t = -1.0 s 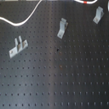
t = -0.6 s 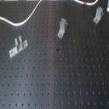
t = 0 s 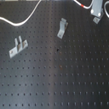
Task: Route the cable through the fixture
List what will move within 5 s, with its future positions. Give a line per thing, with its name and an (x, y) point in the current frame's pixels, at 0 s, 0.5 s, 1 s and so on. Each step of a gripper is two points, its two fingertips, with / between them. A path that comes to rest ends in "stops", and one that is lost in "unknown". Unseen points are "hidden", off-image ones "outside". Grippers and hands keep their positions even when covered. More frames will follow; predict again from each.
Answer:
white cable: (38, 4) (41, 4) (55, 4) (70, 5) (72, 3) (73, 2) (72, 1) (72, 1) (71, 1) (72, 1) (72, 1)
robot gripper: outside outside outside (85, 2)/(87, 1) (89, 2)/(91, 1) (90, 3)/(92, 2) (90, 3)/(92, 2) outside outside outside outside

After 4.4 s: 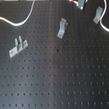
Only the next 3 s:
robot gripper: outside outside outside (96, 7)/(98, 5) (93, 8)/(95, 6) (89, 10)/(91, 8) (87, 11)/(89, 9)

